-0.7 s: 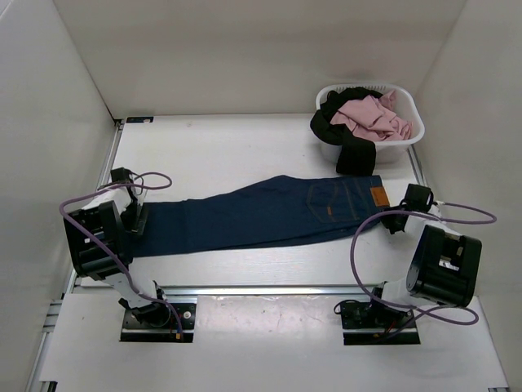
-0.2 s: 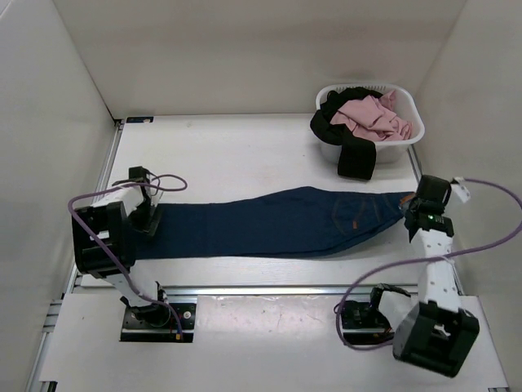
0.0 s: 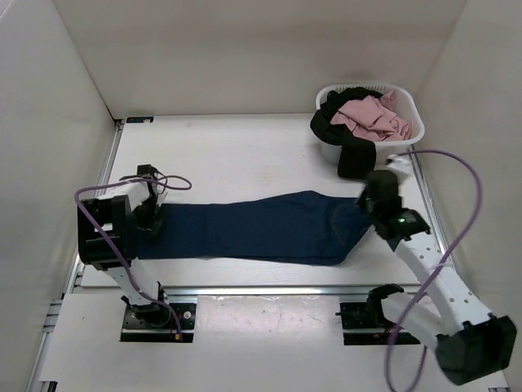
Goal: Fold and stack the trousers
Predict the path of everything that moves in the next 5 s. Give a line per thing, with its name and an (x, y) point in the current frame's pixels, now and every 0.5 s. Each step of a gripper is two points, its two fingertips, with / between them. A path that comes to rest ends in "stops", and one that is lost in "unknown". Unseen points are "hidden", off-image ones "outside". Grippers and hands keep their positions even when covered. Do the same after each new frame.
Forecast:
dark blue jeans: (254, 228) (240, 229) (226, 231) (222, 233) (222, 233) (222, 233) (225, 233) (277, 220) (291, 214) (274, 215) (264, 216)
robot's left gripper: (126, 232)/(147, 240) (125, 230)/(144, 240) (122, 230)/(141, 240) (120, 230)/(140, 240) (112, 220)/(134, 229) (123, 207)/(146, 215) (122, 224)/(146, 231) (120, 224)/(144, 231) stops
robot's right gripper: (366, 193)/(366, 193) (252, 216)/(252, 216) (218, 219)/(218, 219) (208, 238)/(210, 237) (208, 223)/(234, 212) (292, 221)/(316, 226) (294, 231)/(294, 231) (349, 196)/(349, 196) (312, 176)/(312, 176) (236, 186)/(236, 186) (224, 200)/(225, 200)

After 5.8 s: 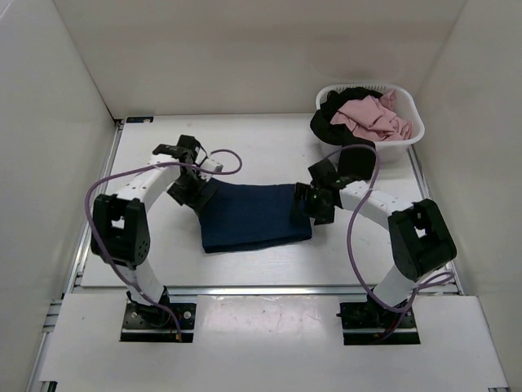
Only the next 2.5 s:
robot's left gripper: (183, 205)/(201, 216) (192, 213)/(208, 223) (181, 178)/(202, 191) (90, 218)/(123, 222) (84, 231)/(118, 232) unknown
robot's right gripper: (291, 218)/(313, 222) (291, 234)/(296, 237) (303, 199)/(328, 208) (360, 201)/(387, 214) (359, 200)/(387, 212) unknown

